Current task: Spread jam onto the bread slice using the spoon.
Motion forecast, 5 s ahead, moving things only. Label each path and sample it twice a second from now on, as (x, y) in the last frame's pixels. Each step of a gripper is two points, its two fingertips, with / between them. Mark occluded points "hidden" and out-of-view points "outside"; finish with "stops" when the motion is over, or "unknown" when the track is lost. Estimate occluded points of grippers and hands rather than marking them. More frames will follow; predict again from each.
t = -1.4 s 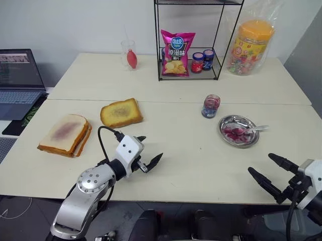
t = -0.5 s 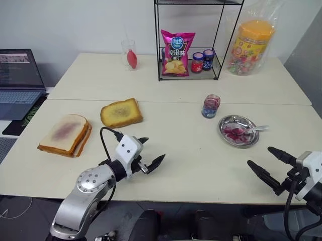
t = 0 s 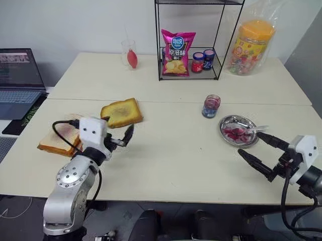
golden toast slice: (121, 113) (121, 113) (121, 113) (121, 113) (121, 111) (154, 107) (180, 142) (182, 167) (182, 149) (182, 146) (182, 145)
left gripper: (110, 116)/(133, 124) (109, 118)/(129, 121) (107, 119)/(125, 118) (106, 119)/(120, 116) (106, 116)/(112, 115) (138, 105)/(139, 107) (166, 130)/(166, 131) (172, 151)/(172, 153) (173, 134)/(174, 136) (171, 124)/(175, 131) (165, 116)/(170, 131)
right gripper: (257, 134)/(238, 150) (241, 126)/(224, 144) (224, 119)/(210, 139) (211, 113)/(199, 135) (211, 112)/(199, 134) (218, 122)/(207, 144) (225, 143)/(218, 170) (223, 152)/(218, 182) (220, 151)/(213, 180) (222, 150)/(213, 177) (224, 148)/(214, 174)

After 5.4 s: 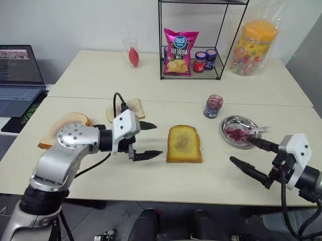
metal spoon: (250, 130) (250, 130) (248, 129) (247, 128) (245, 128) (245, 122) (235, 96) (220, 82) (213, 87) (211, 94) (210, 97)
left gripper: (157, 127)/(163, 152) (182, 125)/(188, 155) (189, 125)/(194, 155) (195, 125)/(200, 155) (195, 126)/(199, 155) (186, 121)/(193, 148) (172, 114)/(183, 136) (166, 107)/(180, 127) (167, 106)/(181, 127) (166, 109)/(179, 130) (164, 111)/(177, 132)
right gripper: (249, 139)/(230, 158) (287, 125)/(265, 119) (271, 123)/(259, 117) (259, 122)/(255, 115) (256, 120)/(255, 115) (259, 114)/(258, 110) (249, 84)/(248, 79) (227, 69)/(226, 65) (214, 76)/(213, 72) (210, 85)/(209, 82) (211, 88)/(210, 85)

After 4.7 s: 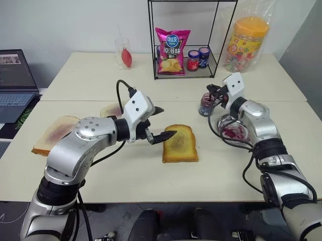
metal spoon: (210, 97) (211, 96) (212, 95) (213, 92) (213, 92) (212, 91) (212, 88) (212, 88) (218, 87) (212, 90) (209, 90)
right gripper: (209, 88)/(208, 86) (212, 87)/(211, 84) (215, 85)/(214, 83) (218, 83)/(217, 80) (219, 83)/(218, 79) (220, 82)/(219, 78) (221, 78)/(220, 74) (223, 77)/(222, 73) (229, 77)/(229, 72) (218, 80)/(217, 76) (212, 80)/(211, 77)

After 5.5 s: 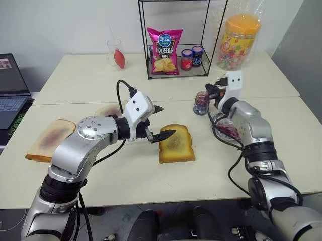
metal spoon: (206, 97) (206, 96) (207, 92) (209, 89) (209, 88) (210, 88) (210, 88) (211, 88) (213, 86) (215, 84) (211, 80)
left gripper: (164, 109)/(176, 130) (164, 109)/(176, 130) (164, 107)/(177, 128) (164, 107)/(177, 128) (165, 106)/(177, 128) (165, 107)/(177, 129) (165, 107)/(177, 129) (165, 105)/(178, 126) (165, 103)/(179, 124) (165, 102)/(179, 123) (158, 102)/(172, 123)
right gripper: (207, 88)/(206, 85) (209, 88)/(208, 84) (214, 83)/(213, 80) (217, 80)/(216, 76) (217, 78)/(217, 74) (218, 77)/(218, 73) (220, 78)/(220, 74) (222, 77)/(222, 73) (225, 76)/(225, 72) (228, 74)/(228, 70) (226, 70)/(226, 66)

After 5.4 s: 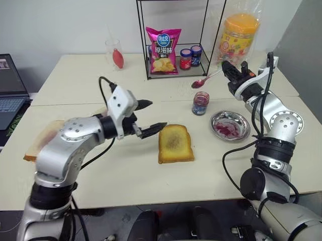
metal spoon: (208, 77) (180, 120) (175, 131) (175, 130) (176, 128) (173, 125) (177, 121) (183, 126) (182, 135) (184, 128) (180, 136)
left gripper: (153, 102)/(168, 123) (141, 141)/(153, 164) (139, 147)/(150, 170) (142, 144)/(154, 167) (145, 141)/(156, 165) stops
right gripper: (223, 67)/(223, 62) (187, 106)/(187, 103) (178, 117)/(177, 114) (175, 118)/(174, 115) (174, 117)/(174, 114) (170, 116)/(170, 113) (181, 108)/(180, 105) (192, 115)/(191, 111) (194, 125)/(193, 121) (196, 118)/(195, 114) (192, 128)/(191, 124)

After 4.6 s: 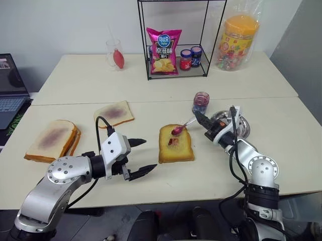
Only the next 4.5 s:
metal spoon: (185, 126) (179, 139) (189, 127) (179, 141) (193, 130) (185, 134) (194, 140) (204, 129) (247, 121) (253, 122)
left gripper: (147, 141)/(157, 164) (147, 142)/(157, 165) (147, 142)/(157, 165) (147, 144)/(157, 168) (147, 144)/(157, 168) (147, 144)/(157, 168) (149, 142)/(158, 166) (163, 129)/(170, 157) (200, 120)/(205, 149) (214, 124)/(218, 153)
right gripper: (196, 115)/(195, 111) (191, 131)/(190, 127) (200, 120)/(199, 116) (191, 132)/(190, 129) (206, 123)/(205, 118) (197, 127)/(196, 123) (206, 131)/(205, 128) (218, 123)/(217, 119) (263, 118)/(262, 113) (268, 119)/(267, 114)

